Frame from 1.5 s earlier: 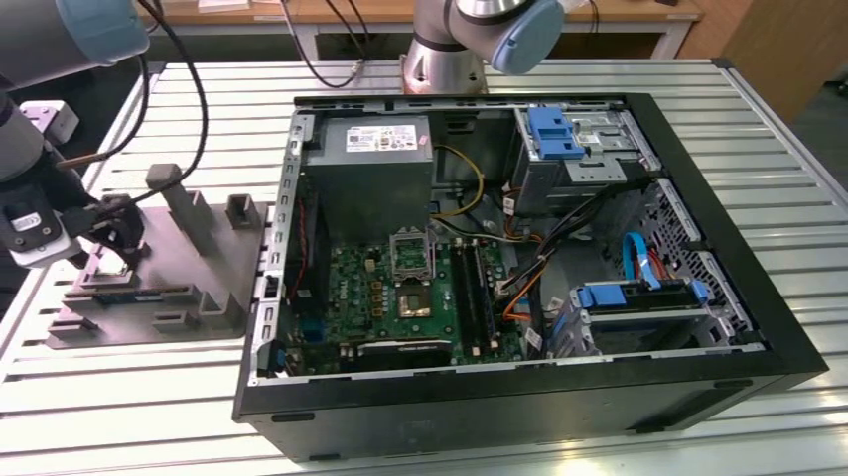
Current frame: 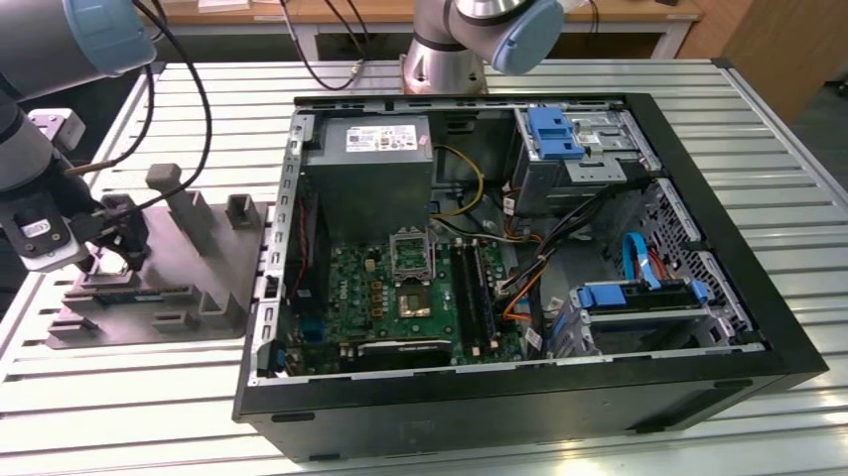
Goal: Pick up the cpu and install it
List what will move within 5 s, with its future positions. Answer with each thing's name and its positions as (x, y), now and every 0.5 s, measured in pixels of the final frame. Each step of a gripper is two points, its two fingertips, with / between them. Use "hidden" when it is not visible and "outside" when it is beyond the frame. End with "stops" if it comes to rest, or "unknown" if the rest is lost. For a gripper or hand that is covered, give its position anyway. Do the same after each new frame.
square silver CPU chip: (113, 263) (113, 263) (113, 263) (113, 263) (113, 263) (113, 263) (110, 260) (105, 254) (94, 243) (82, 232) (69, 219)
gripper: (145, 270)/(100, 273) (143, 271)/(105, 273) (143, 271)/(105, 273) (143, 269)/(105, 271) (143, 269)/(105, 271) (141, 270)/(109, 272) (140, 269)/(108, 271) (135, 263)/(103, 265) (125, 253)/(92, 256) (115, 242)/(80, 244) (103, 230)/(68, 233)

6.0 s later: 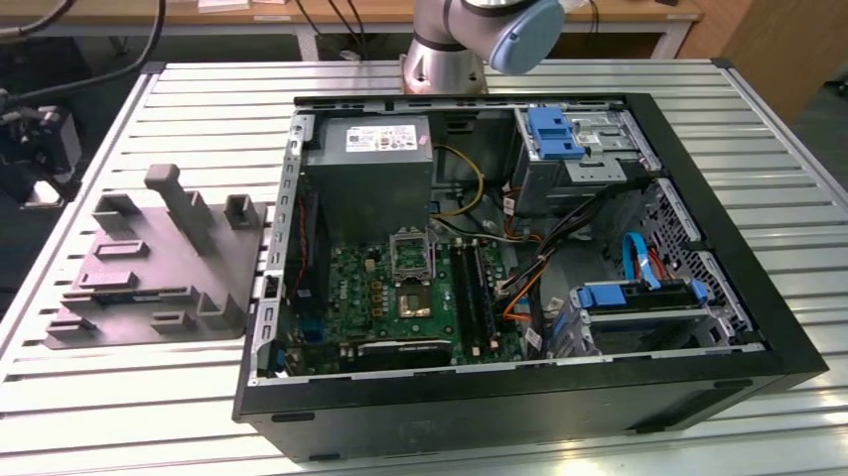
square silver CPU chip: (42, 194) hidden hidden hidden hidden hidden (20, 128) (35, 128) (42, 127) (47, 127) (52, 126)
gripper: (78, 204)/(40, 206) (64, 189)/(24, 191) (49, 173)/(7, 175) (32, 155)/outside (25, 143)/outside (40, 142)/outside (57, 142)/(11, 142) (72, 141)/(25, 141) (85, 142)/(39, 141) stops

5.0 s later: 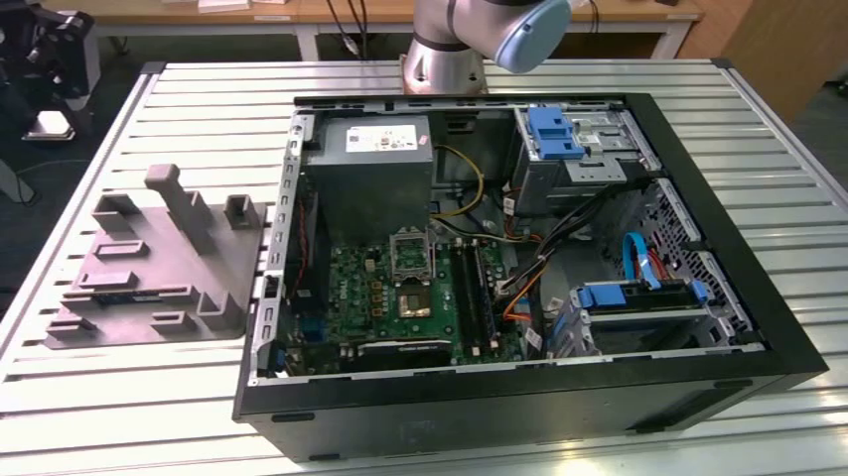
square silver CPU chip: (52, 126) (70, 128) (91, 130) (114, 131) (136, 131) (162, 134) (187, 136) (212, 138) (237, 140) (259, 141) (268, 141)
gripper: (87, 138)/(41, 138) (100, 141)/(55, 142) (126, 143)/(81, 144) (145, 143)/(101, 143) (167, 143)/(123, 143) (191, 144)/(148, 145) (218, 145)/(175, 146) (244, 148)/(202, 149) (270, 150)/(229, 151) (287, 151)/(246, 152) (294, 150)/(253, 151)

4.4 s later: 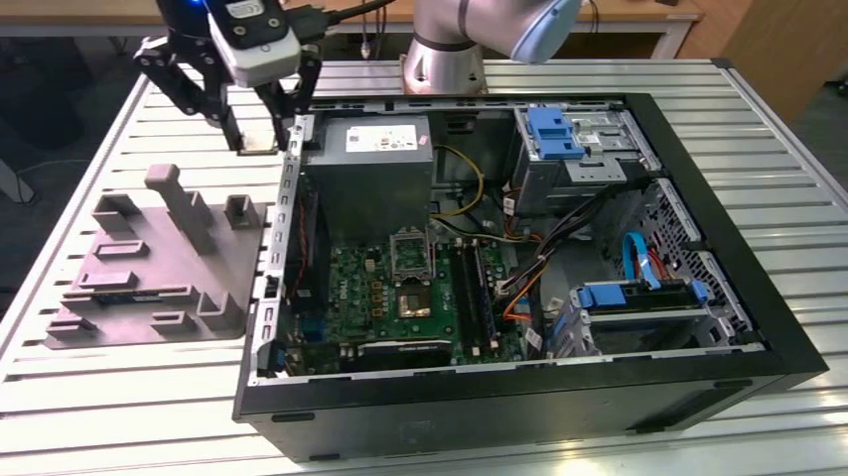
square silver CPU chip: (257, 141) (266, 141) (270, 141) (286, 140) (310, 140) (331, 141) (336, 148) (342, 155) (365, 156) (389, 156) (413, 157)
gripper: (285, 151)/(244, 152) (294, 150)/(253, 151) (294, 150)/(254, 151) (312, 150)/(271, 151) (336, 149)/(295, 150) (358, 148)/(318, 149) (361, 154)/(322, 156) (367, 163)/(327, 164) (389, 163)/(349, 164) (412, 163)/(373, 165) (435, 164)/(397, 165)

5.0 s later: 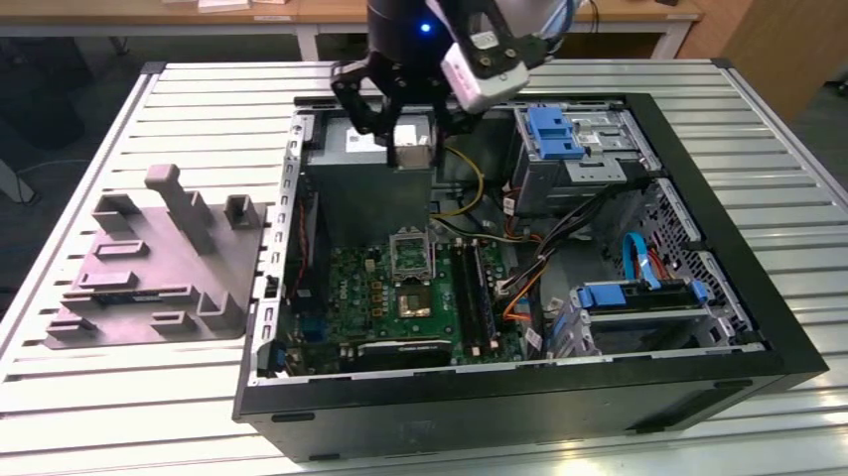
square silver CPU chip: (413, 157) (432, 158) (444, 158) (447, 159) (447, 160) (448, 173) (450, 187) (452, 199) (451, 206) (444, 214) (437, 223)
gripper: (435, 164)/(397, 165) (458, 164)/(420, 166) (468, 164)/(430, 166) (468, 164)/(430, 166) (468, 165)/(430, 166) (470, 179)/(432, 181) (472, 198)/(433, 200) (473, 203)/(435, 205) (472, 210)/(434, 213) (467, 219)/(429, 222) (457, 227)/(419, 230)

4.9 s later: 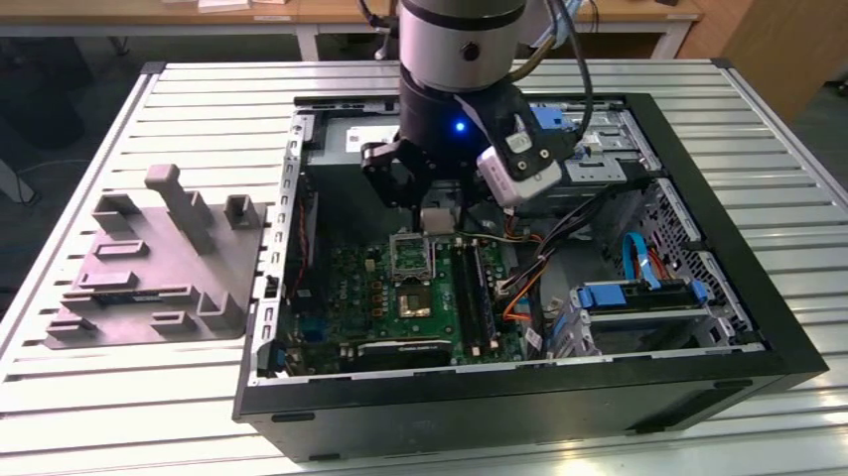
square silver CPU chip: (437, 221) (435, 230) (432, 238) (429, 247) (427, 253) (425, 259) (423, 265) (422, 268) (421, 271) (420, 274) (420, 279)
gripper: (458, 226)/(421, 229) (455, 232)/(419, 233) (456, 246)/(419, 248) (453, 254)/(416, 255) (446, 260)/(410, 262) (443, 265)/(408, 267) (445, 269)/(410, 271) (444, 274)/(410, 276) (444, 278)/(410, 280) stops

